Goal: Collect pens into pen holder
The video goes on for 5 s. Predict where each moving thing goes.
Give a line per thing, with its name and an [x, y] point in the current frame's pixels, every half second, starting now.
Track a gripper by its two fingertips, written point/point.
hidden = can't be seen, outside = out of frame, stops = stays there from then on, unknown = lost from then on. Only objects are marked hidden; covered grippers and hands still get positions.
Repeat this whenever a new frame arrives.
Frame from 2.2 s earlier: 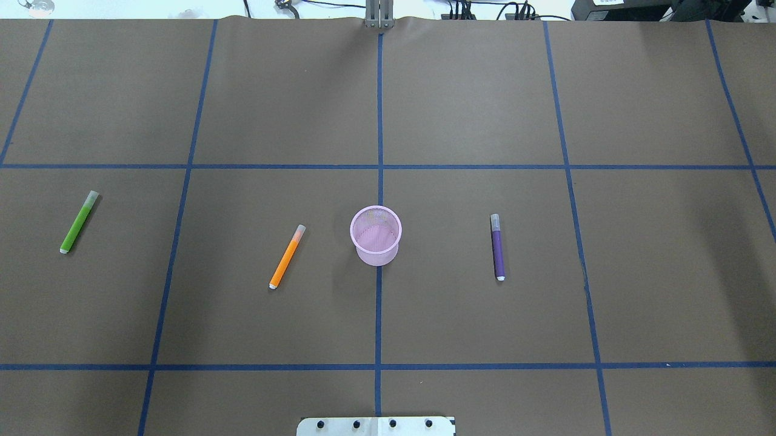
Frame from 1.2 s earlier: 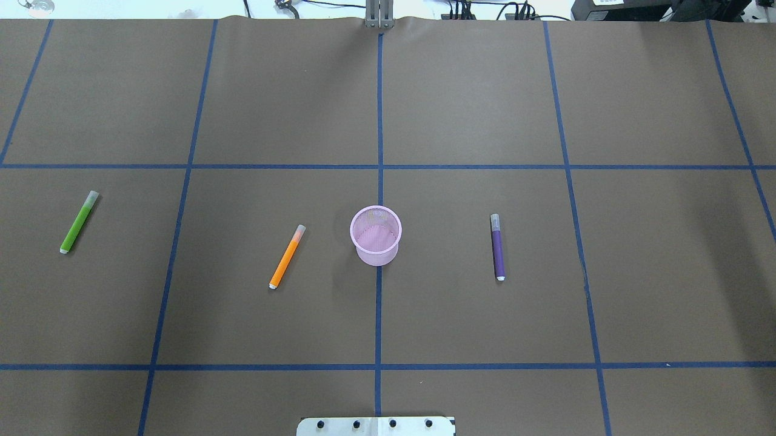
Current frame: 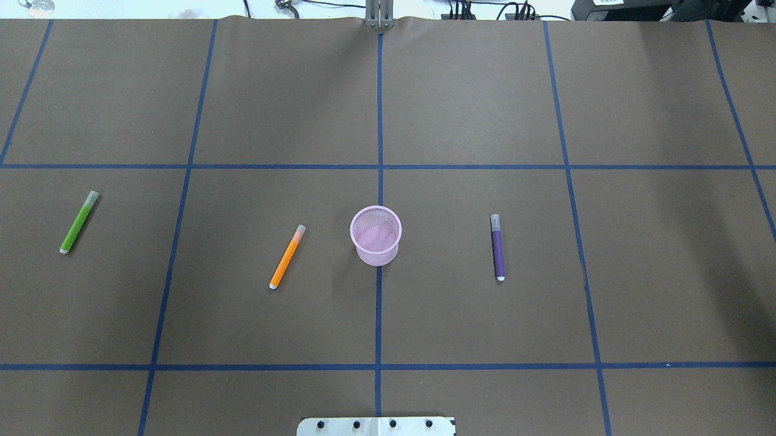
green marker pen: [79, 222] [79, 222] [79, 222] [79, 222] [79, 222] [79, 222] [80, 221] [83, 220] [119, 194] [194, 159] [322, 178]
robot's left gripper: outside outside [33, 194]/[69, 206] [61, 206]/[93, 217] [73, 209]/[91, 215] [77, 208]/[94, 214] [83, 211]/[94, 215] [87, 212]/[94, 215] [115, 188]/[121, 192] [197, 141]/[202, 146] [333, 165]/[338, 172]
robot's right gripper: outside [756, 154]/outside [754, 155]/outside [754, 155]/outside [754, 155]/outside [754, 156]/outside [754, 156]/outside [754, 156]/outside [754, 156]/outside [748, 153]/outside [745, 148]/outside

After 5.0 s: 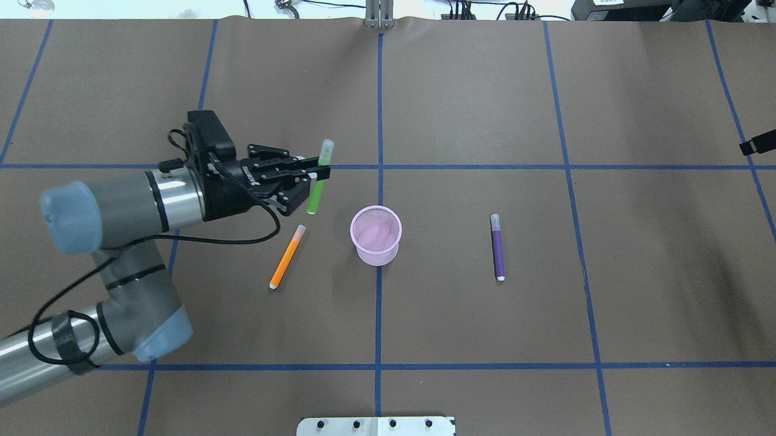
green marker pen: [320, 177] [352, 196] [382, 214] [380, 227] stops
robot's left gripper: [324, 162]/[329, 169] [386, 193]/[392, 200] [386, 198]/[392, 205] [377, 188]/[401, 216] [375, 163]/[410, 196] [321, 150]/[359, 175] [210, 144]/[255, 159] [167, 158]/[214, 173] [168, 158]/[215, 172] [166, 153]/[214, 168] [163, 150]/[212, 165]
robot's right gripper: [745, 149]/outside [743, 147]/outside [743, 146]/outside [743, 146]/outside [733, 141]/[775, 126] [677, 143]/[719, 133] [581, 164]/[625, 158] [499, 206]/[544, 202] [472, 231]/[513, 228] [476, 238]/[505, 238] [486, 241]/[510, 241]

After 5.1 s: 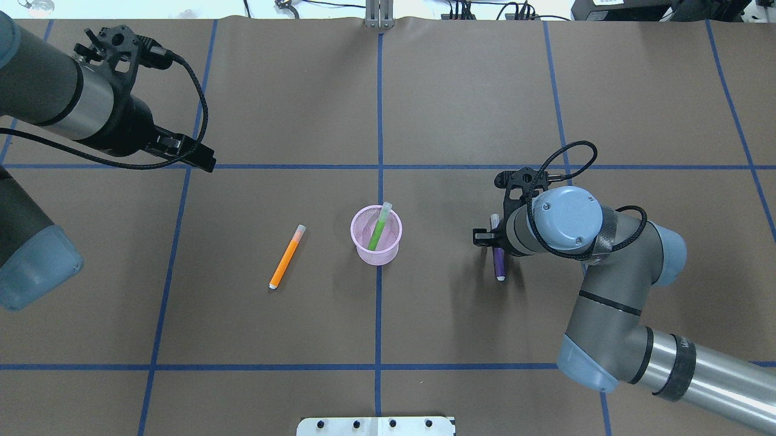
purple marker pen: [497, 247] [497, 247] [497, 247] [495, 248] [492, 242] [465, 193] [442, 184] [420, 190] [398, 197] [387, 214] [383, 228]
robot's left gripper: [163, 150]/[212, 165] [162, 151]/[211, 166] [162, 151]/[211, 165] [163, 151]/[211, 166] [162, 151]/[211, 166] [161, 152]/[209, 168] [151, 156]/[193, 183] stops
robot's right gripper: [487, 242]/[509, 242] [488, 243]/[506, 243] [488, 244]/[507, 244] [489, 245]/[503, 244] [487, 241]/[495, 241] [463, 189]/[471, 189] [415, 174]/[424, 173] [389, 196]/[398, 195] [389, 196]/[398, 196] [378, 196]/[399, 198] [359, 179]/[407, 185]

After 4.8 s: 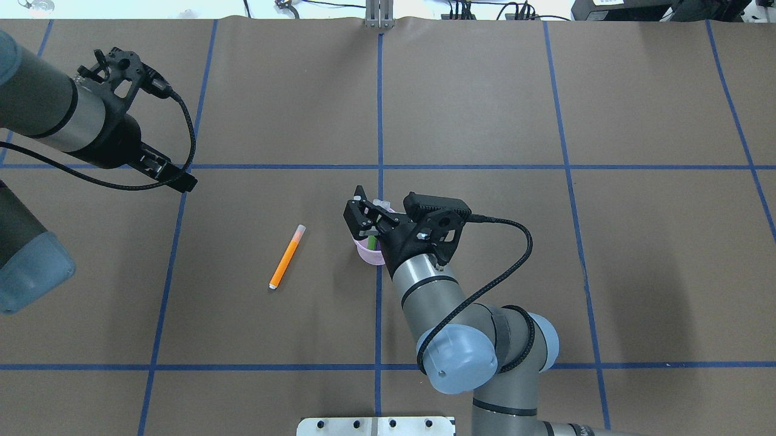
robot's left gripper: [152, 158]/[193, 184] [172, 183]/[219, 199] [219, 215]/[266, 226] [257, 220]/[295, 231] [273, 228]/[298, 235] [279, 242]/[302, 249] [284, 253]/[304, 259] stops
robot's right gripper: [362, 189]/[406, 194] [382, 158]/[429, 165] [452, 123]/[499, 129] [527, 106]/[573, 107] [560, 114]/[605, 110] [564, 116]/[610, 112] stops

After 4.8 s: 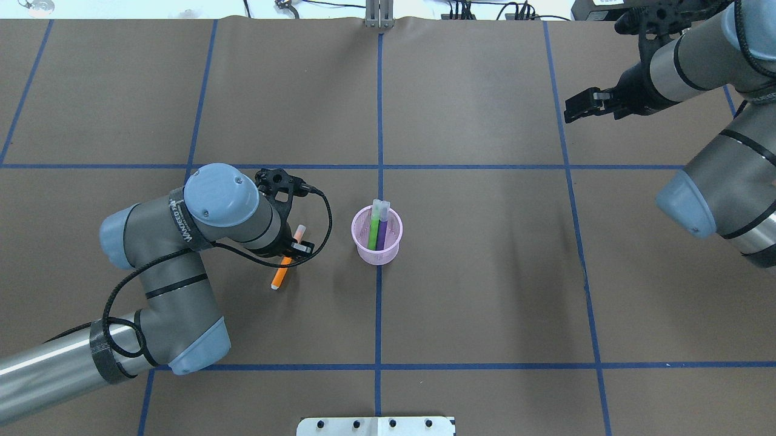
orange marker pen: [289, 257] [289, 257] [291, 254] [311, 221] [340, 183] [361, 175] [374, 190] [378, 224] stops
robot's left gripper: [284, 252]/[300, 256] [284, 252]/[300, 256] [290, 252]/[298, 254] [305, 224]/[313, 226] [344, 166]/[351, 168] [370, 176]/[377, 179] [375, 186]/[382, 188] [374, 188]/[382, 191] [357, 184]/[392, 202] [347, 187]/[383, 205] [289, 152]/[324, 165]
robot's right gripper: [567, 118]/[612, 114] [567, 118]/[612, 115] [567, 118]/[612, 114] [566, 118]/[611, 114] [565, 117]/[610, 113] [563, 115]/[608, 112] [563, 115]/[608, 111] [564, 115]/[609, 111] [568, 112]/[613, 108] [612, 108]/[657, 103] [721, 153]/[766, 141]

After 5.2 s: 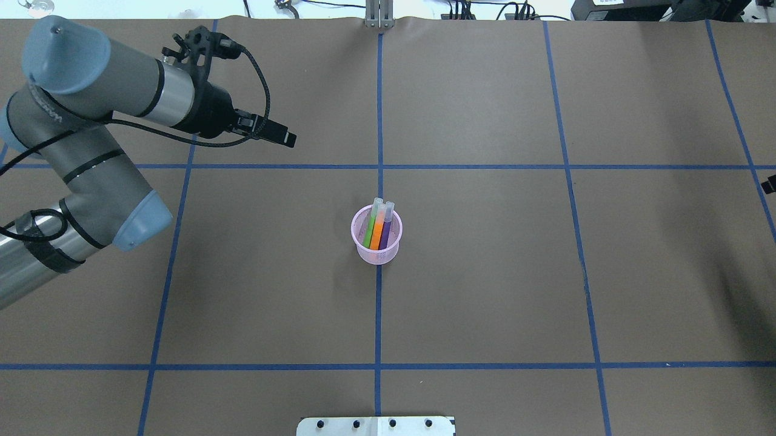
robot's left gripper: [259, 132]/[294, 141] [246, 124]/[281, 132] [246, 124]/[281, 133] [246, 126]/[281, 134] [247, 126]/[282, 134] [247, 126]/[283, 134] [248, 126]/[283, 134] [248, 126]/[283, 134] [248, 126]/[283, 134] [238, 122]/[273, 132] [146, 120]/[181, 137]
robot's right gripper: [768, 189]/outside outside outside outside outside outside outside outside outside outside [723, 183]/[730, 181]

